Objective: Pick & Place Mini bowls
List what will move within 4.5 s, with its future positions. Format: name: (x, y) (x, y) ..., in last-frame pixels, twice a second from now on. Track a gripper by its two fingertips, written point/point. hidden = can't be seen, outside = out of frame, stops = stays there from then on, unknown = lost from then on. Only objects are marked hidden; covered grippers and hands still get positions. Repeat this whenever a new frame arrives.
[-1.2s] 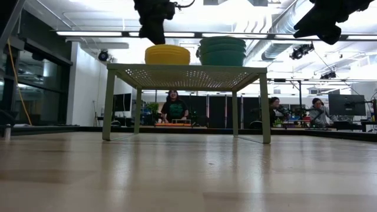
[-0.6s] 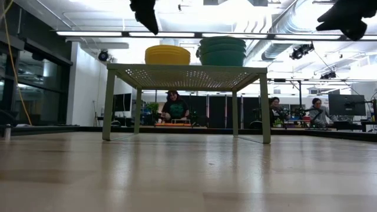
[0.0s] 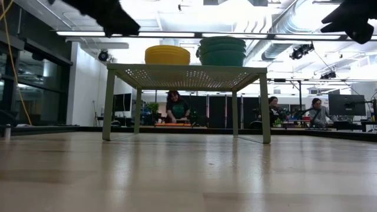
robot's left gripper: (140, 33)/(140, 28) (122, 47)/(121, 41) (111, 58)/(109, 52) (110, 59)/(110, 54) (110, 59)/(109, 54) (110, 51)/(108, 46) (106, 46)/(103, 40) (106, 50)/(103, 46) stops
robot's right gripper: (322, 24)/(321, 31) (305, 22)/(305, 30) (289, 32)/(290, 40) (289, 32)/(289, 40) (282, 34)/(281, 43) (286, 35)/(285, 44) (294, 37)/(292, 46) stops

